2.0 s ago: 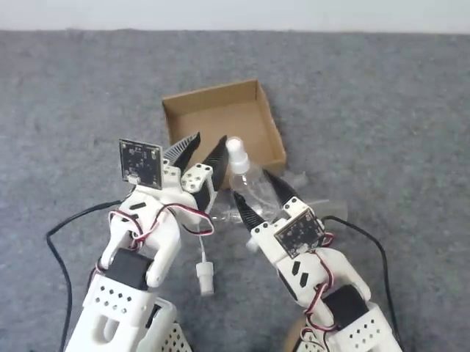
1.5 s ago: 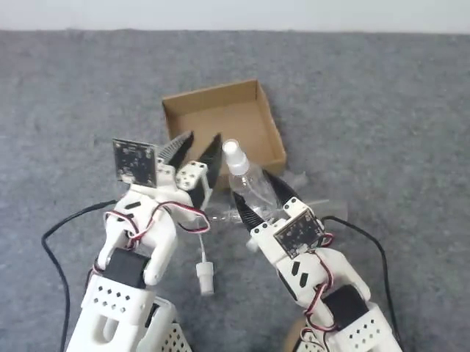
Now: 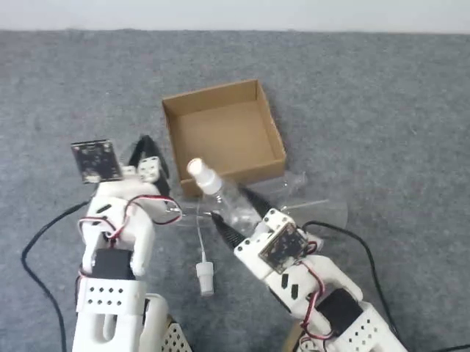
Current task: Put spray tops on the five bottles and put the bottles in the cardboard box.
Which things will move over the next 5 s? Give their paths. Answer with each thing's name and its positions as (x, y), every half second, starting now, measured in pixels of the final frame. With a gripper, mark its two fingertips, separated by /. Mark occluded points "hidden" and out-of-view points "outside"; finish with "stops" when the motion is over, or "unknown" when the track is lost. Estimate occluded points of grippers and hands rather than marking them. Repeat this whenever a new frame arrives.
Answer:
clear bottle with spray top: (225, 197) (224, 199) (226, 197) (234, 184) (237, 168) (225, 137) (193, 117) (173, 98) stops
left gripper: (143, 135)/(148, 135) (195, 144)/(198, 144) (170, 142)/(174, 142) (116, 144)/(120, 144) (107, 147)/(112, 147) (96, 149)/(101, 149) stops
right gripper: (211, 212)/(239, 186) (208, 215)/(235, 187) (212, 208)/(239, 183) (220, 194)/(249, 168) (222, 182)/(256, 153) (206, 153)/(244, 125) (177, 127)/(206, 99) (159, 109)/(187, 85) (162, 102)/(189, 85) stops

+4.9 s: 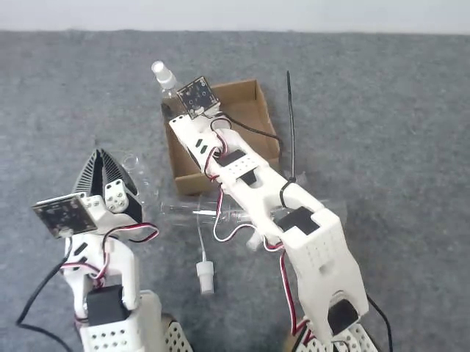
clear bottle with spray top: (171, 95) (176, 95) (179, 99) stops
left gripper: (96, 149)/(101, 149) (96, 149)/(101, 149) (96, 149)/(101, 149) (96, 149)/(101, 149) (85, 158)/(89, 158) (70, 169)/(75, 168) (56, 180)/(60, 178) (59, 180)/(63, 179) stops
right gripper: (162, 103)/(189, 88) (162, 102)/(197, 89) (175, 112)/(208, 98) (181, 116)/(217, 103) (197, 121)/(234, 109) (216, 128)/(252, 117) (234, 135)/(270, 125) (260, 172)/(297, 162) (271, 189)/(308, 184) (290, 197)/(325, 196) (289, 197)/(324, 196)

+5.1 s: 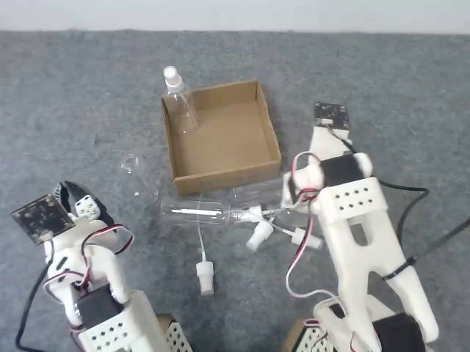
clear plastic bottle: (268, 188) (268, 188) (268, 188) (268, 188) (279, 192) (298, 193) (318, 193) (328, 193) (331, 191) (332, 188) (330, 184)
clear plastic bottle: (308, 214) (308, 214) (308, 214) (308, 214) (319, 223) (328, 228) (335, 231) (340, 234) stops
white spray top: (295, 234) (295, 234) (295, 234) (295, 235) (300, 250) (302, 255) (303, 256) (304, 258) stops
white spray top: (262, 213) (262, 213) (262, 213) (262, 213) (281, 234) (287, 241) (288, 243) stops
white spray top: (267, 225) (267, 225) (267, 225) (267, 225) (283, 246) (289, 253) (293, 255) (296, 256) stops
right gripper: (289, 197)/(324, 196) (265, 190)/(299, 194) (250, 186)/(284, 194) (248, 184)/(282, 196) (260, 193)/(292, 202) (273, 194)/(303, 205) (288, 190)/(319, 205) (299, 187)/(331, 204) (305, 183)/(337, 203) (312, 181)/(340, 200) (312, 177)/(340, 196)

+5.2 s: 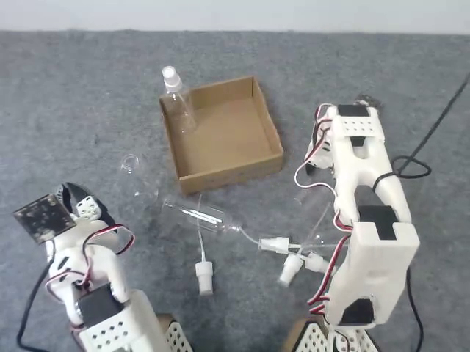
clear plastic bottle: (328, 181) (326, 172) (321, 173) (320, 181) (314, 192) (316, 199) (345, 193) (374, 186) (393, 185) (408, 186) (408, 186)
left gripper: (62, 183)/(67, 182) (62, 183)/(67, 182) (62, 183)/(67, 182) (62, 184)/(67, 182) (59, 194)/(79, 188) (78, 190)/(118, 180) (128, 189)/(167, 188) (171, 194)/(204, 202) (196, 206)/(227, 223) (222, 217)/(249, 243) (235, 226)/(253, 252)
right gripper: (310, 173)/(339, 192) (313, 163)/(340, 180) (304, 158)/(338, 176) (303, 164)/(339, 180) (295, 170)/(333, 187) (300, 177)/(337, 187) (332, 169)/(368, 189) (363, 161)/(396, 189) (386, 159)/(414, 190) (403, 159)/(428, 192) (404, 159)/(429, 192)

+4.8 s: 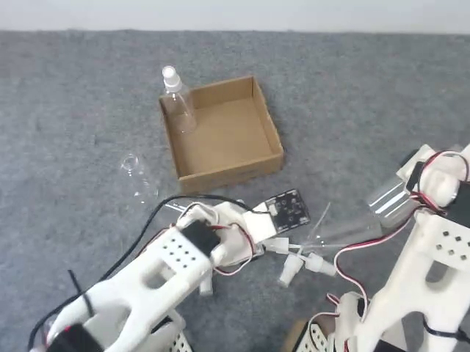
clear plastic bottle: (201, 215) (201, 213) hidden hidden (191, 227) (193, 225) hidden hidden hidden (192, 222) (192, 223)
clear plastic bottle: (342, 235) (342, 230) (337, 216) stops
white spray top: (305, 260) (305, 253) (287, 244) (256, 239) (224, 235) (225, 235) (225, 235) (225, 234) (225, 231) stops
white spray top: (289, 246) (288, 236) (286, 222) stops
white spray top: (297, 257) (291, 253) (284, 250) (282, 249) stops
white spray top: (204, 263) (204, 263) (204, 263) (202, 263) (201, 263) (201, 263) (201, 263) (200, 263) (198, 264) stops
left gripper: (234, 224)/(256, 252) (238, 229)/(248, 252) (224, 235)/(229, 247) (188, 234)/(194, 249) (153, 233)/(159, 251) (175, 227)/(195, 253) (206, 221)/(230, 248) (221, 216)/(244, 241) (224, 213)/(245, 236) (227, 210)/(247, 231) (227, 211)/(246, 234)

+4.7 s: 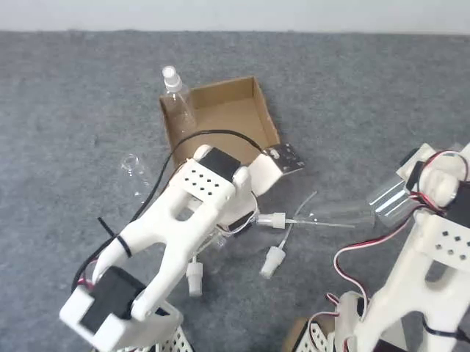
clear plastic bottle: (409, 186) (409, 186) (409, 186) (407, 185) (391, 182) (350, 183) (343, 184) (328, 181) (301, 185) (273, 196) (262, 199)
white spray top: (224, 228) (224, 229) (222, 229) (214, 224) (206, 221) hidden (192, 169) (184, 170) (166, 163) (138, 144) (129, 130)
left gripper: (228, 208)/(248, 229) (227, 214)/(245, 238) (227, 218)/(242, 241) (225, 214)/(233, 225) (219, 200)/(229, 210) (227, 175)/(240, 184) (200, 159)/(216, 165) (184, 153)/(202, 159) (161, 146)/(183, 149) (129, 130)/(154, 127) (119, 116)/(149, 107)
right gripper: (404, 158)/(429, 191) (404, 158)/(429, 191) (404, 158)/(429, 191) (402, 158)/(427, 191) (383, 155)/(413, 186) (339, 155)/(373, 179) (332, 155)/(367, 177) (314, 157)/(353, 171) (284, 169)/(325, 173) (254, 188)/(295, 180) (241, 196)/(279, 180)

